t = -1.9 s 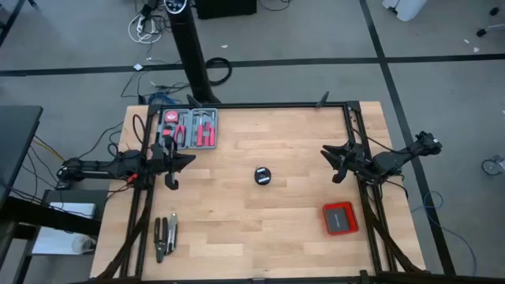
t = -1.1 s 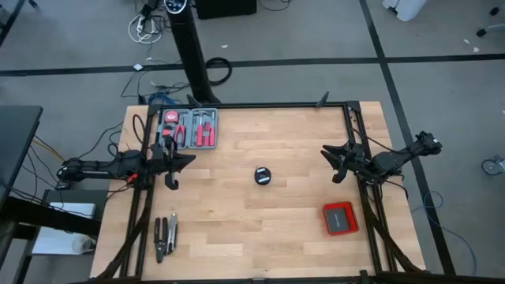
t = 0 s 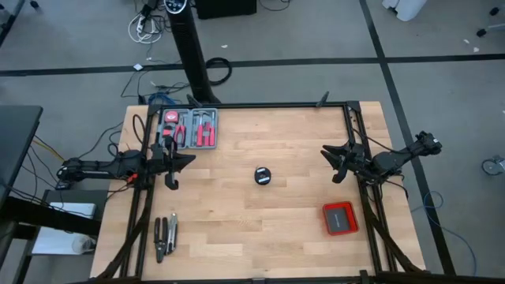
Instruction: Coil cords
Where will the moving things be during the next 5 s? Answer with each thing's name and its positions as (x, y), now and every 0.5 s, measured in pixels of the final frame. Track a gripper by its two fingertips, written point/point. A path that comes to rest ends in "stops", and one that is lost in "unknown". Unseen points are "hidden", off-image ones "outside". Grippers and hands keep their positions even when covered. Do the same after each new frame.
robot's left gripper: (196, 158)/(196, 158) (196, 158)/(196, 158) (196, 158)/(196, 158) (196, 158)/(196, 158) (196, 158)/(196, 158) (195, 157)/(195, 157) (194, 153)/(194, 153) (193, 146)/(193, 146) (192, 140)/(192, 140) (197, 138)/(197, 138) (197, 134)/(197, 134)
robot's right gripper: (321, 151)/(323, 147) (321, 151)/(323, 147) (321, 151)/(323, 147) (321, 151)/(323, 147) (321, 151)/(323, 147) (321, 150)/(323, 146) (322, 147)/(325, 143) (322, 138)/(325, 134) (312, 130)/(315, 126) (300, 127)/(302, 123) (286, 130)/(287, 125)

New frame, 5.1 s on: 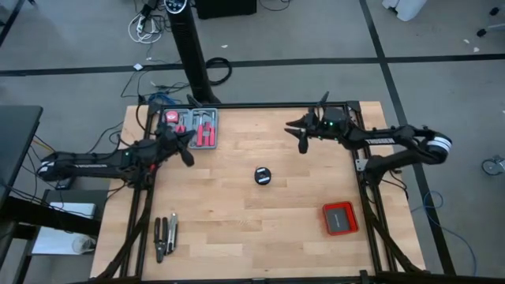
robot's left gripper: (196, 131)/(196, 131) (200, 125)/(200, 125) (211, 126)/(211, 126) (222, 136)/(222, 136) (225, 146)/(225, 146) (227, 152)/(227, 152) (230, 153)/(230, 153) (229, 166)/(229, 166) (226, 180)/(226, 180) stops
robot's right gripper: (284, 129)/(286, 125) (278, 131)/(278, 126) (273, 131)/(273, 127) (270, 145)/(270, 141) (268, 155)/(267, 150) (270, 160)/(270, 155) (264, 162)/(266, 157) (264, 162)/(266, 160) (263, 168)/(266, 166) (264, 165)/(266, 162) (263, 164)/(266, 161)

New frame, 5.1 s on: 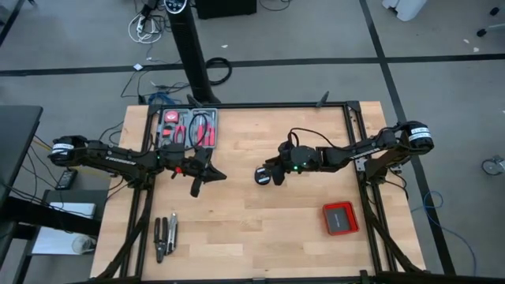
robot's left gripper: (226, 178)/(226, 178) (225, 179)/(225, 179) (233, 175)/(233, 175) (238, 177)/(238, 177) (248, 180)/(248, 180) (248, 178)/(248, 178) (248, 169)/(248, 169) (246, 174)/(246, 174) (246, 177)/(246, 177) (249, 171)/(249, 171) (248, 175)/(248, 175)
robot's right gripper: (263, 166)/(266, 163) (268, 173)/(270, 169) (273, 172)/(275, 169) (275, 173)/(277, 170) (276, 168)/(278, 165) (277, 167)/(279, 163) (277, 154)/(278, 149) (272, 163)/(271, 158) (272, 174)/(271, 169) (271, 177)/(270, 171) (271, 185)/(272, 180)

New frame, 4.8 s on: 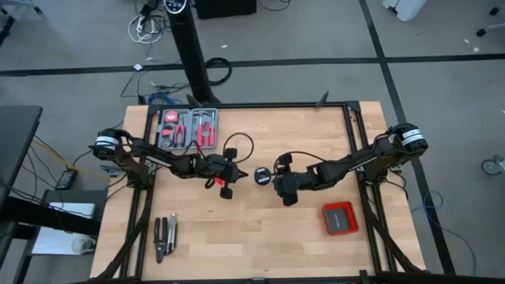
robot's right gripper: (272, 181)/(271, 175) (273, 179)/(275, 174) (274, 178)/(275, 175) (275, 172)/(276, 169) (274, 171)/(276, 167) (275, 176)/(277, 171) (272, 175)/(275, 171) (270, 178)/(273, 174) (265, 176)/(269, 173) stops

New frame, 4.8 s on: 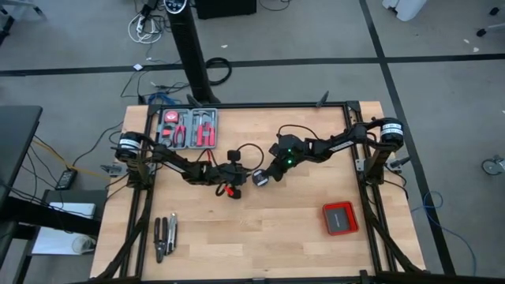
black spool of red wire: (260, 177) (261, 172) (260, 170) (259, 169) (258, 169) (258, 169) (257, 167) (256, 166) (256, 157) (254, 148) (252, 143)
robot's left gripper: (250, 170)/(250, 174) (246, 168)/(246, 172) (244, 159)/(245, 163) (247, 159)/(248, 164) (250, 164)/(250, 168) (250, 163)/(250, 167) (251, 164)/(251, 164) (250, 162)/(250, 162) (249, 154)/(249, 154) (246, 140)/(246, 140) (246, 140)/(246, 140)
robot's right gripper: (264, 175)/(264, 175) (264, 172)/(264, 172) (264, 167)/(264, 167) (262, 166)/(262, 166) (262, 171)/(262, 171) (262, 171)/(262, 171) (261, 170)/(261, 170) (263, 173)/(263, 167) (275, 158)/(277, 152) (280, 145)/(282, 140) (280, 143)/(282, 138)

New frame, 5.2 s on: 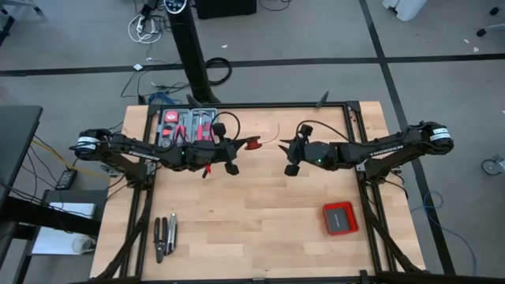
black spool of red wire: (253, 144) (254, 145) (254, 146) (255, 146) (255, 147) (255, 146) (252, 141) (256, 140) (256, 140) (249, 137) (249, 134)
robot's right gripper: (279, 144)/(280, 140) (278, 143)/(279, 140) (277, 144)/(278, 142) (276, 144)/(276, 141) (276, 145)/(276, 143) (277, 145)/(277, 145) (271, 143)/(271, 143) (263, 151)/(263, 151) (277, 145)/(277, 145) (290, 133)/(290, 133) (276, 154)/(276, 154)

